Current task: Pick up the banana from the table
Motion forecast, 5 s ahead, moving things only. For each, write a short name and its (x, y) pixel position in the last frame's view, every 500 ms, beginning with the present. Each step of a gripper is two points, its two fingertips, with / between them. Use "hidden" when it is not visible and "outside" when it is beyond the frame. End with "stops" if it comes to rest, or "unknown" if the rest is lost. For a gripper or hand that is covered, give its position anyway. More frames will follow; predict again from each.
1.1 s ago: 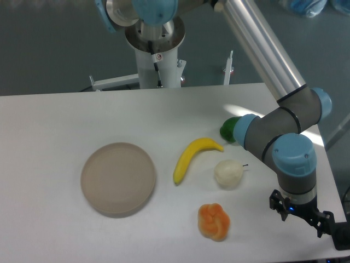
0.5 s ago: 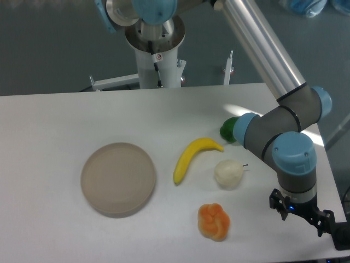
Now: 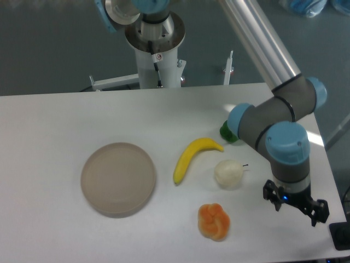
yellow banana: (192, 155) (192, 155) (192, 155) (192, 155) (192, 155) (192, 155) (194, 154) (199, 152) (234, 143) (260, 143) (272, 150)
gripper: (314, 225)/(280, 210) (290, 184)/(258, 172) (239, 155)/(212, 143) (205, 156)/(180, 143) (198, 159)/(174, 146) (197, 157)/(174, 145) (191, 155)/(181, 150) (197, 155)/(190, 151) (232, 146)/(224, 143) (266, 143)/(256, 139) (269, 155)/(260, 151)

